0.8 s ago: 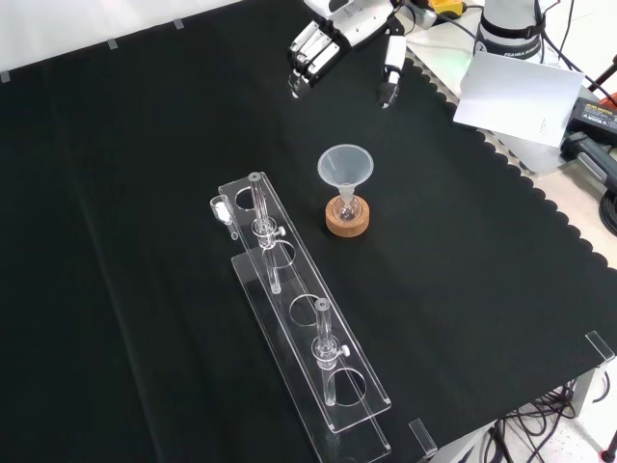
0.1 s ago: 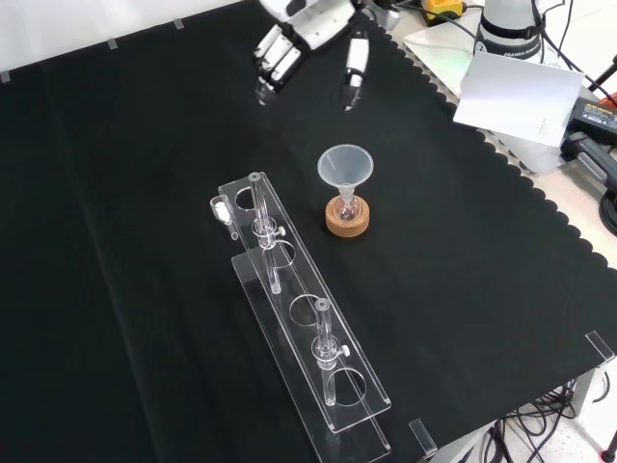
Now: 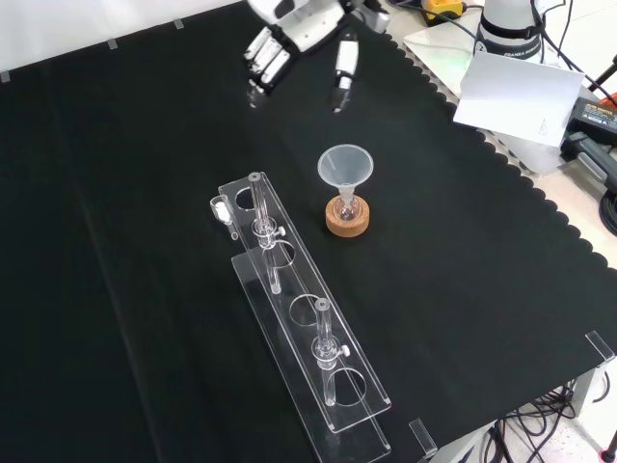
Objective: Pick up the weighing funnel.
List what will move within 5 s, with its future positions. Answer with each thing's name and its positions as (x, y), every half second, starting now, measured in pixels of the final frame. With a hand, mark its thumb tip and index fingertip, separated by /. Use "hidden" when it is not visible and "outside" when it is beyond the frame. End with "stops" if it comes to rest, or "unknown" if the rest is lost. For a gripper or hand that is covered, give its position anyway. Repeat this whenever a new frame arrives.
white five-fingered robot hand: (336, 110)/(254, 105) (295, 133)/(219, 133) (264, 159)/(195, 163) (254, 183)/(191, 188) (253, 194)/(193, 200) (251, 200)/(195, 207) (250, 205)/(197, 214) (249, 208)/(198, 217) (247, 210)/(200, 219) (244, 211)/(203, 219) (241, 211)/(208, 218)

